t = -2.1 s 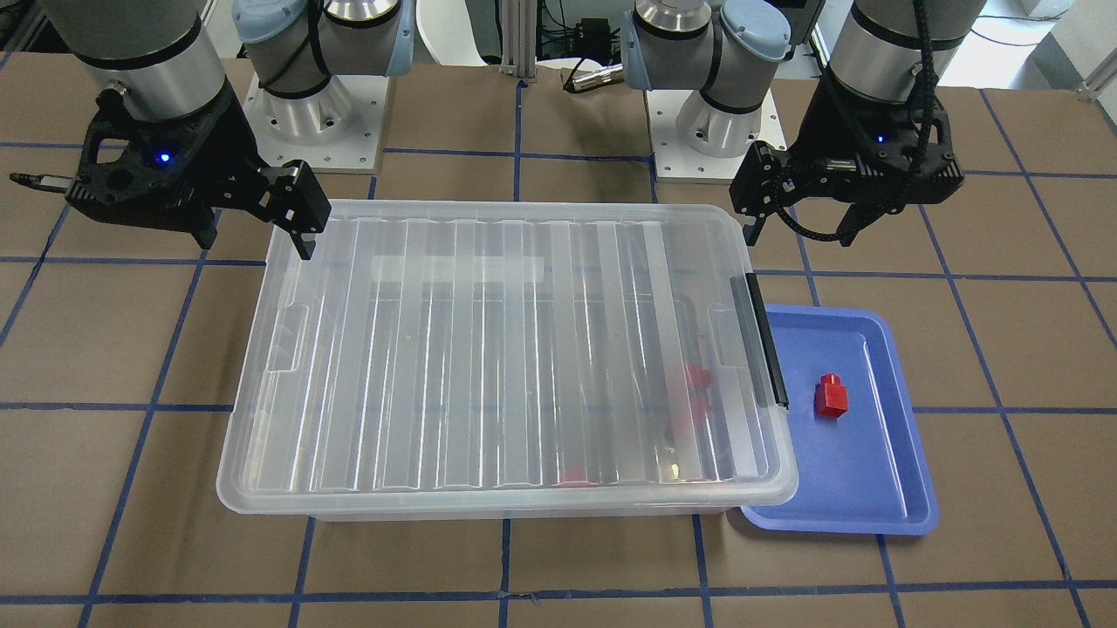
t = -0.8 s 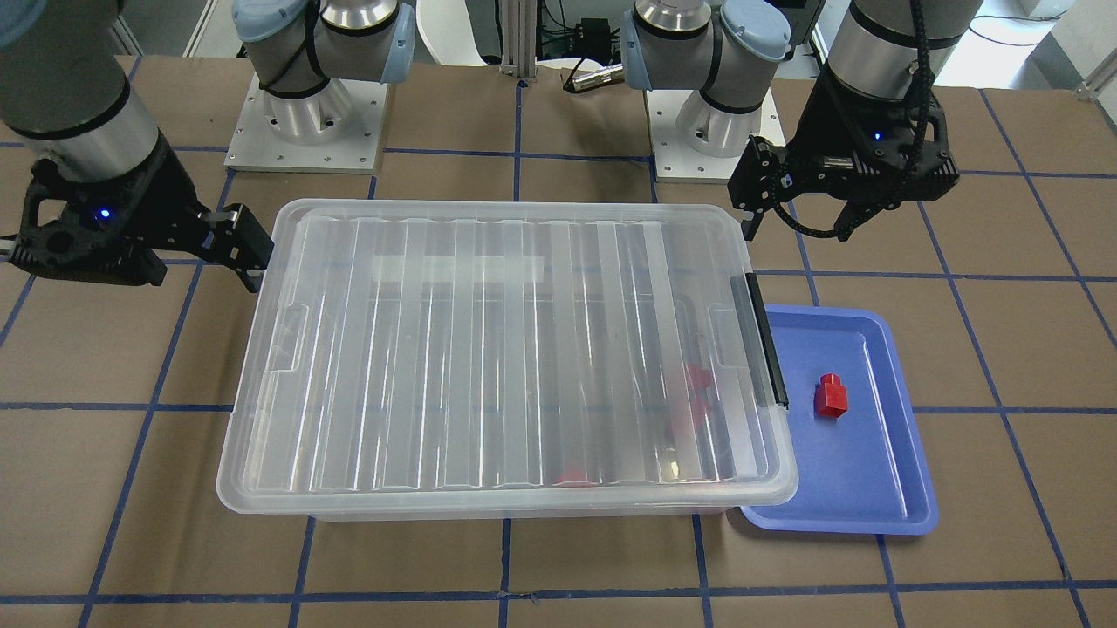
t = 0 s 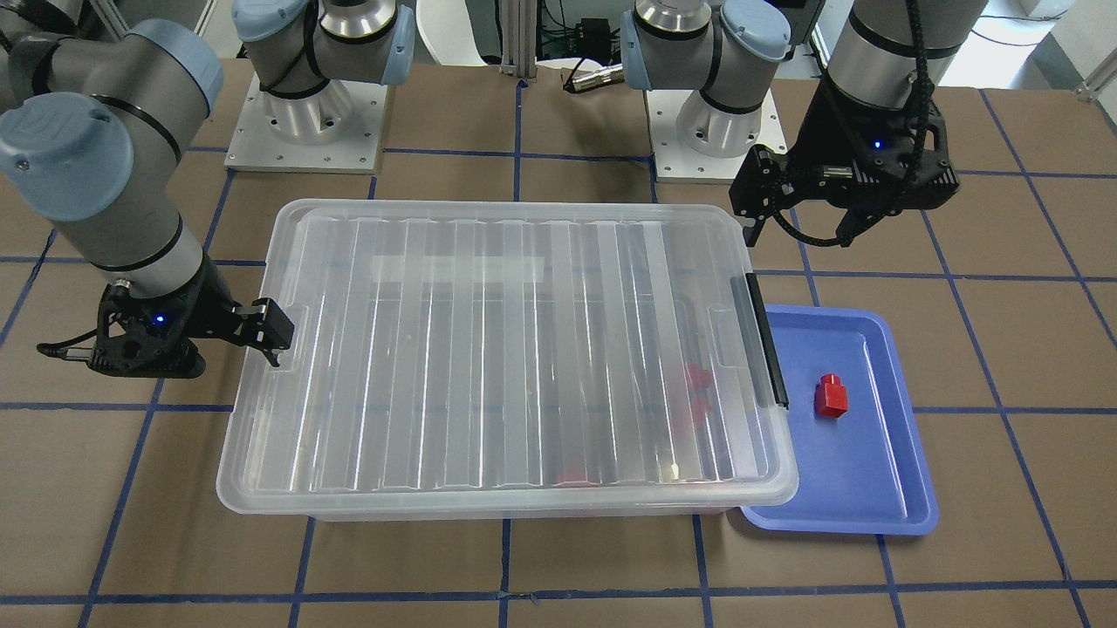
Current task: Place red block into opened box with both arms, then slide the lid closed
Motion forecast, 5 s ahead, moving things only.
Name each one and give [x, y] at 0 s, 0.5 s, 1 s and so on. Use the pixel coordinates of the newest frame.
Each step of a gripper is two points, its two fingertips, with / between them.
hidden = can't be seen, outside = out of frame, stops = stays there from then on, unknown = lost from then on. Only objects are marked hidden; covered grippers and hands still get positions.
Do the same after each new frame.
clear plastic lid: [508, 347] [465, 346] [422, 345] [385, 343] [369, 343] [352, 342] [330, 339] [316, 337] stops
red block: [831, 396] [831, 396] [831, 396] [831, 396] [831, 396] [831, 396] [831, 396] [834, 397] [843, 400] [840, 391] [821, 368]
robot's left gripper: [837, 240]/[751, 240] [839, 240]/[753, 240] [846, 239]/[760, 240] [924, 253]/[843, 258] [967, 320]/[897, 323] [931, 372]/[870, 369] [894, 391]/[837, 387] [866, 397]/[812, 391] [844, 404]/[819, 401] [872, 397]/[851, 395] [897, 358]/[869, 354]
robot's right gripper: [275, 360]/[197, 359] [228, 365]/[150, 362] [166, 365]/[88, 359] [140, 363]/[62, 356] [134, 363]/[55, 355] [106, 361]/[29, 350] [85, 355]/[8, 346] [67, 350]/outside [57, 351]/outside [7, 266]/outside [42, 219]/outside

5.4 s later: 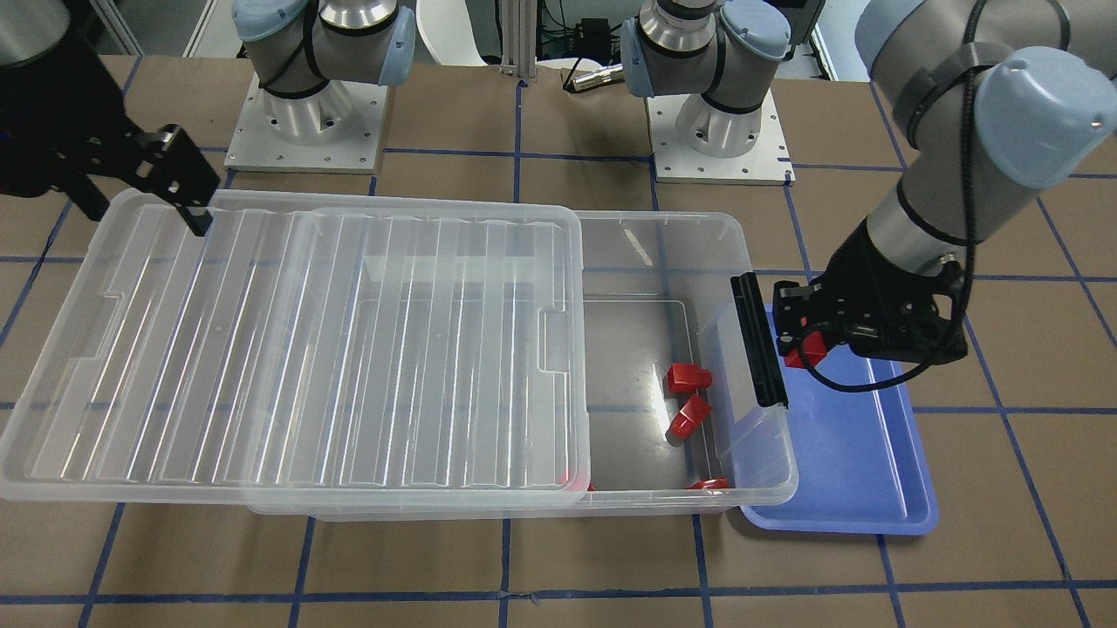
red block: [806, 349] [757, 359] [707, 368] [674, 387] [660, 410] stops
robot's left gripper: [813, 351]/[785, 349] [725, 364]/[698, 361] [692, 370]/[667, 368] [686, 371]/[658, 369] [713, 379]/[652, 375] [768, 360]/[692, 356] [864, 263]/[778, 267] [853, 258]/[767, 260] stops
robot's right gripper: [198, 229]/[103, 215] [260, 237]/[167, 220] [261, 238]/[168, 221] [262, 239]/[170, 222] [262, 238]/[170, 222] [253, 237]/[158, 221] [261, 274]/[169, 257] [258, 278]/[166, 262] [249, 280]/[155, 264] [104, 294]/[4, 281] outside

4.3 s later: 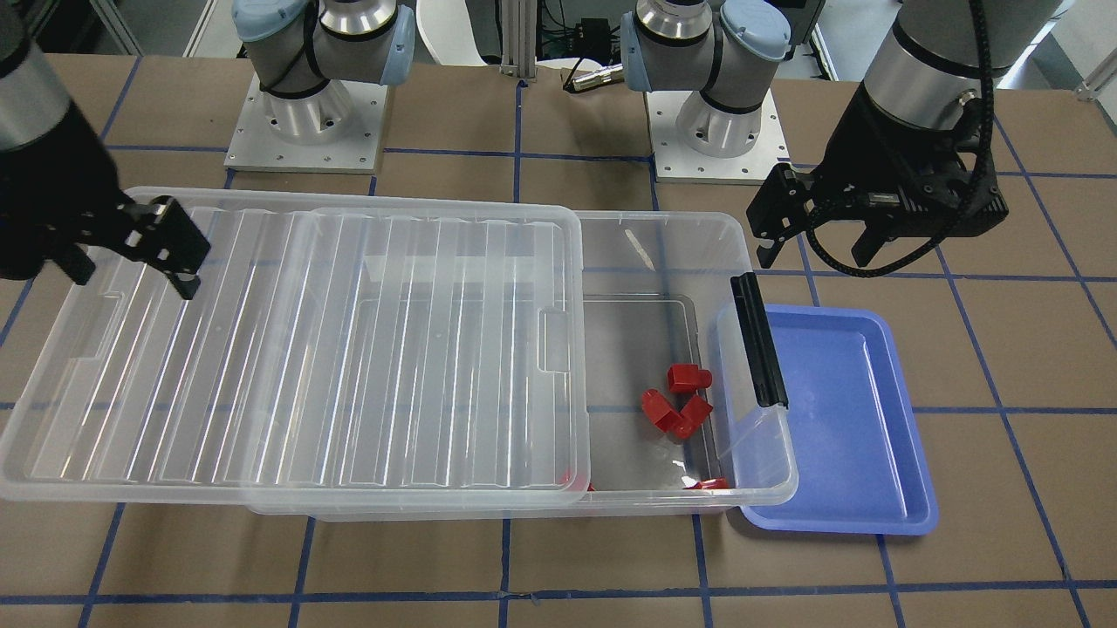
clear plastic lid: [316, 337] [316, 337] [316, 337] [316, 337] [334, 337] [381, 339] [432, 342] [464, 346] [483, 347] stops
robot's right gripper: [191, 290]/[94, 276] [8, 307]/outside outside [30, 343]/outside [64, 349]/outside [119, 350]/[41, 350] [171, 357]/[94, 354] [207, 366]/[131, 359] [222, 375]/[145, 368] [193, 374]/[108, 366] [188, 268]/[95, 261]

